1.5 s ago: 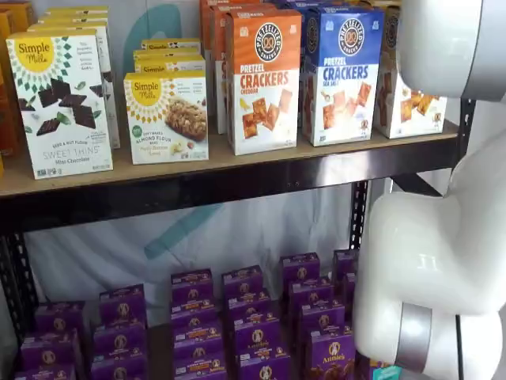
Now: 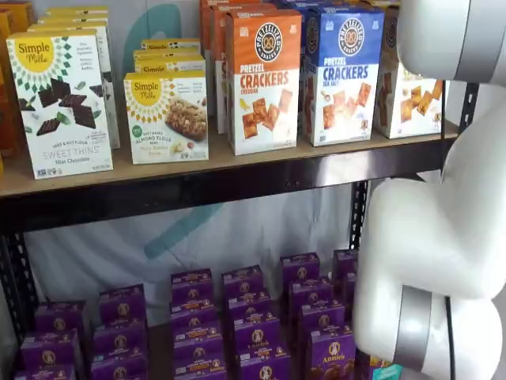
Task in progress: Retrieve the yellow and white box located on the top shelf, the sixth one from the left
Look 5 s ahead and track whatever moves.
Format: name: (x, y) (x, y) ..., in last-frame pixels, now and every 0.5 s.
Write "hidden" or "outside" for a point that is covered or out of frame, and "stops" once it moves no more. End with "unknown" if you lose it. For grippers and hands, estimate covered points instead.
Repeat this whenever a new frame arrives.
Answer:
yellow and white pretzel cracker box: (414, 72) (414, 72) (414, 72) (414, 72) (414, 72) (414, 72) (414, 72) (414, 72) (414, 71) (423, 75) (431, 82)

